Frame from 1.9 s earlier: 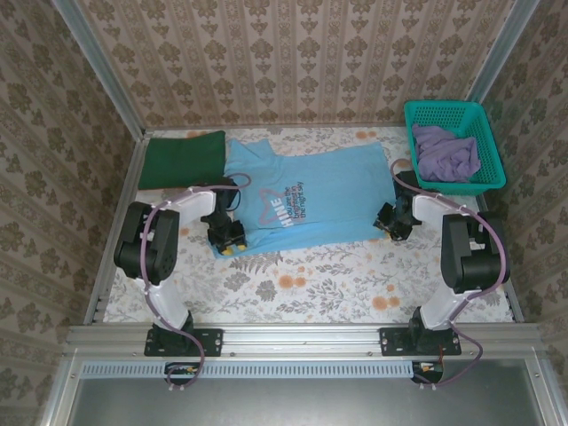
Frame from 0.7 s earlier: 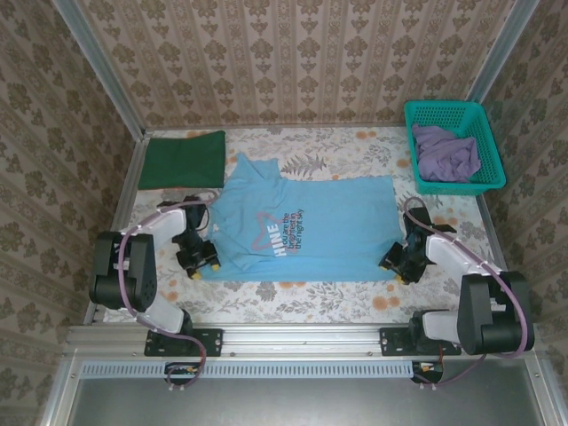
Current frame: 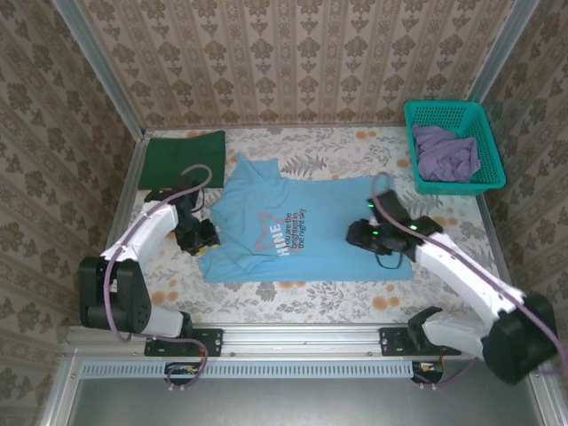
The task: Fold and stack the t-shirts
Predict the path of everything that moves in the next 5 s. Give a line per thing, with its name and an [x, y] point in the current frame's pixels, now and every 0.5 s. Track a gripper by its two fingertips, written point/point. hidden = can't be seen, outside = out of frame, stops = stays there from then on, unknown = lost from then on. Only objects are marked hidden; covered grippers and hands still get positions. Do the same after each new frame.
robot's left gripper: [206, 251]/[214, 247] [215, 264]/[219, 261] [214, 264]/[218, 261] [214, 264]/[218, 261] [214, 264]/[218, 261] [213, 265]/[217, 261] [212, 265]/[216, 262] [211, 265]/[215, 262] [207, 264]/[212, 261] [215, 235]/[221, 231] [218, 240]/[223, 237]
robot's right gripper: [350, 237]/[364, 242] [247, 262]/[256, 258] [242, 266]/[252, 260] [245, 271]/[254, 265] [248, 269]/[253, 266] [252, 264]/[256, 262] [256, 251]/[257, 251] [263, 234]/[266, 234] [285, 224]/[292, 225] [239, 241]/[244, 241] [257, 239]/[262, 240]

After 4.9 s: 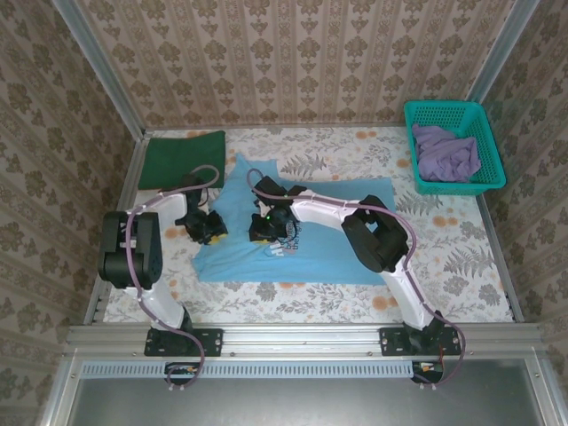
light blue printed t-shirt: [300, 228] [300, 228] [300, 228] [299, 230] [306, 242] [312, 253] stops
robot's left gripper: [218, 240]/[224, 237] [208, 229]/[219, 223] [234, 249]/[243, 245] [228, 271]/[237, 267] [223, 287]/[233, 282] [219, 235]/[235, 227] [230, 174]/[244, 167] [240, 175]/[251, 166] [246, 175]/[252, 170] [255, 177]/[255, 177] [249, 209]/[252, 209]
robot's right gripper: [254, 240]/[258, 241] [274, 229]/[285, 232] [330, 267]/[340, 270] [343, 273]/[351, 278] [349, 294]/[356, 300] [347, 272]/[362, 280] [342, 227]/[357, 233] [347, 221]/[362, 228] [360, 221]/[375, 228] [363, 217]/[377, 224] [362, 221]/[376, 228]

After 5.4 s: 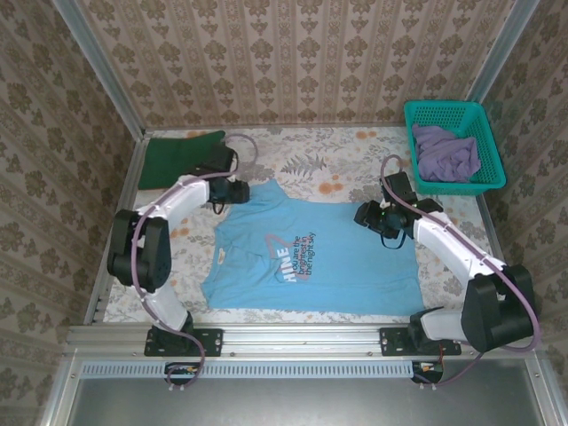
robot's left gripper: [230, 197]/[243, 196] [236, 197]/[244, 188] [228, 200]/[236, 189] [233, 195]/[239, 188] [235, 188]/[235, 188] [217, 181]/[217, 181] [213, 179]/[213, 179] [214, 181]/[215, 180] [219, 177]/[220, 176] [227, 168]/[227, 167] [229, 166]/[230, 165]
robot's right gripper: [359, 219]/[373, 226] [356, 217]/[369, 224] [357, 215]/[371, 223] [372, 206]/[386, 214] [393, 200]/[409, 206] [390, 190]/[405, 197] [375, 178]/[389, 184] [375, 184]/[384, 187] [380, 184]/[381, 184] [392, 180]/[393, 180] [396, 185]/[396, 185]

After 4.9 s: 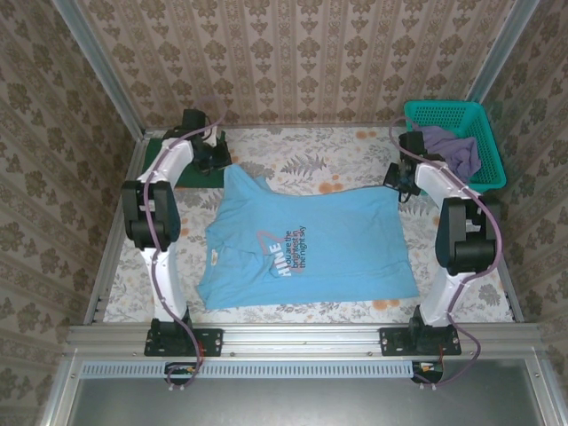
light blue printed t-shirt: [305, 245] [306, 250] [306, 258] [306, 258] [306, 258] [306, 258] [306, 258] [306, 257] [306, 255] [306, 252] [308, 261]
robot's left gripper: [229, 165]/[229, 164] [223, 185]/[225, 185] [211, 229]/[213, 228] [215, 224]/[224, 217] [212, 236]/[217, 228] [214, 237]/[218, 229] [216, 237]/[218, 233] [215, 237]/[216, 237] [212, 219]/[212, 219] [210, 176]/[210, 176] [216, 217]/[216, 217]
robot's right gripper: [397, 185]/[397, 185] [394, 206]/[395, 206] [403, 229]/[403, 229] [401, 232]/[402, 233] [399, 231]/[400, 231] [399, 230]/[399, 230] [399, 230]/[399, 230] [398, 230]/[399, 230] [398, 228]/[399, 229] [400, 206]/[401, 206] [415, 217]/[415, 217]

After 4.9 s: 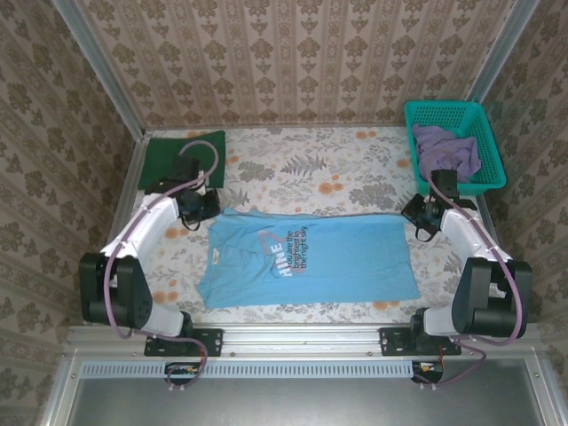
robot's left gripper: [215, 211]/[215, 211] [217, 233]/[217, 233] [186, 242]/[195, 237] [225, 213]/[238, 209] [215, 222]/[225, 219] [204, 211]/[217, 208] [237, 206]/[245, 204] [235, 216]/[242, 214] [233, 218]/[240, 216] stops
robot's right gripper: [410, 215]/[411, 216] [414, 227]/[415, 228] [417, 241]/[424, 250] [383, 231]/[389, 236] [382, 226]/[388, 231] [382, 210]/[393, 222] [283, 208]/[290, 210] [256, 217]/[262, 218] stops

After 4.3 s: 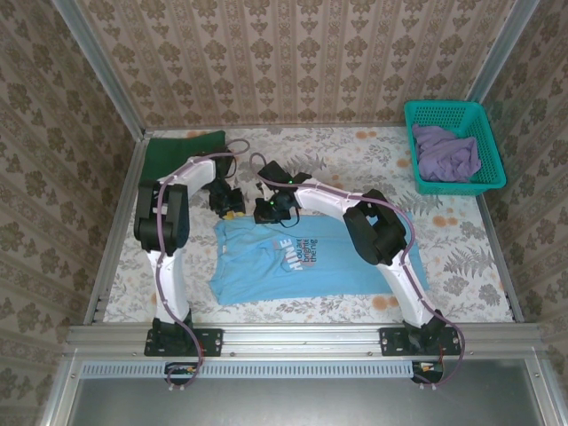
light blue printed t-shirt: [317, 256] [316, 256] [316, 256] [315, 256] [315, 254] [314, 253] [316, 248] [322, 237] [327, 226] [326, 225] [321, 228]
robot's left gripper: [233, 218]/[240, 216] [231, 218]/[238, 216] [230, 217]/[237, 216] [230, 217]/[236, 216] [227, 215]/[238, 213] [237, 211]/[247, 209] [252, 223]/[262, 219] [292, 177]/[303, 173] [288, 153]/[307, 146] [233, 172]/[255, 161] [243, 208]/[259, 201]
robot's right gripper: [258, 222]/[260, 222] [259, 223]/[260, 223] [261, 226]/[261, 226] [274, 254]/[275, 254] [280, 258]/[290, 255] [345, 219]/[355, 224] [365, 233]/[376, 240] [382, 228]/[393, 237] [348, 262]/[359, 265] [324, 262]/[333, 266] [295, 268]/[304, 270]

